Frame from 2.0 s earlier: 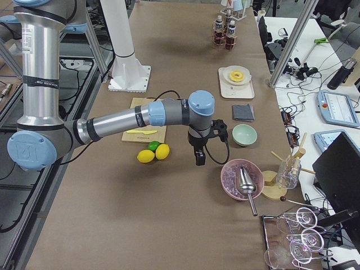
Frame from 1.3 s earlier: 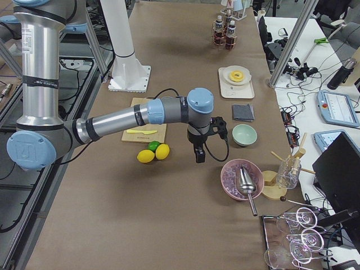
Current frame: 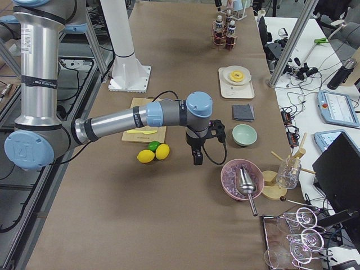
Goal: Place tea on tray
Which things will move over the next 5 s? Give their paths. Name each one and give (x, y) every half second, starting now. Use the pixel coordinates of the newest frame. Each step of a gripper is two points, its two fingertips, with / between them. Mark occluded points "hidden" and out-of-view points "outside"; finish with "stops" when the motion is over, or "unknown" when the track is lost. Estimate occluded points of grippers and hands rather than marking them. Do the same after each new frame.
dark tea bottle with white cap: (218, 30) (218, 30) (218, 30) (219, 28) (220, 22) (213, 29) (206, 37) (199, 46) (191, 57) (185, 66) (184, 68)
robot's left gripper: (221, 8)/(220, 13) (221, 14)/(220, 19) (220, 18)/(219, 22) (220, 19)/(219, 21) (223, 10)/(222, 11) outside (211, 12)/(211, 14) (200, 37)/(201, 40) (190, 51)/(190, 54) (185, 55)/(185, 57) (184, 55)/(184, 58)
robot's right gripper: (192, 145)/(196, 163) (192, 145)/(196, 163) (192, 143)/(196, 161) (192, 143)/(196, 161) (192, 143)/(196, 161) (192, 143)/(196, 161) (192, 143)/(196, 161) (192, 143)/(196, 161) (192, 141)/(196, 159) (192, 140)/(196, 158) (193, 138)/(198, 156)

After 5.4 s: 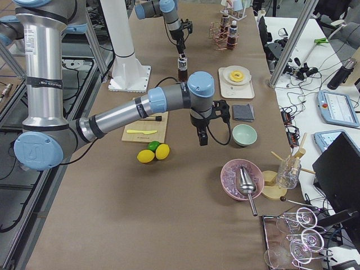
dark tea bottle with white cap: (183, 69) (183, 69) (183, 69) (183, 69) (183, 69) (183, 69) (186, 68) (189, 67) (212, 70) (231, 76) (241, 81)
robot's left gripper: (185, 51)/(184, 58) (196, 29)/(195, 36) (205, 11)/(202, 18) (210, 3)/(207, 8) (212, 3)/(208, 8) (211, 3)/(208, 8) (211, 3)/(208, 8) (211, 3)/(208, 9) stops
robot's right gripper: (199, 126)/(202, 143) (206, 91)/(207, 107) (195, 60)/(194, 74) (185, 47)/(183, 57) (184, 45)/(182, 54) (184, 49)/(183, 57) (183, 54)/(182, 59) (186, 53)/(186, 56) (208, 54)/(208, 57) (238, 61)/(239, 64) (243, 65)/(244, 68)

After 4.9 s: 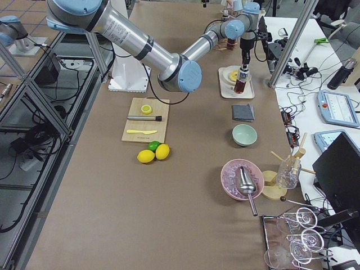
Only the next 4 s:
robot's left gripper: (208, 4)/(205, 9) (208, 4)/(205, 9) (208, 4)/(205, 9) (208, 3)/(205, 8) outside outside outside outside outside
robot's right gripper: (244, 65)/(245, 68) (243, 67)/(244, 70) (242, 66)/(244, 72) (238, 67)/(241, 77) (224, 97)/(230, 110) (210, 136)/(217, 152) (200, 157)/(207, 175) stops

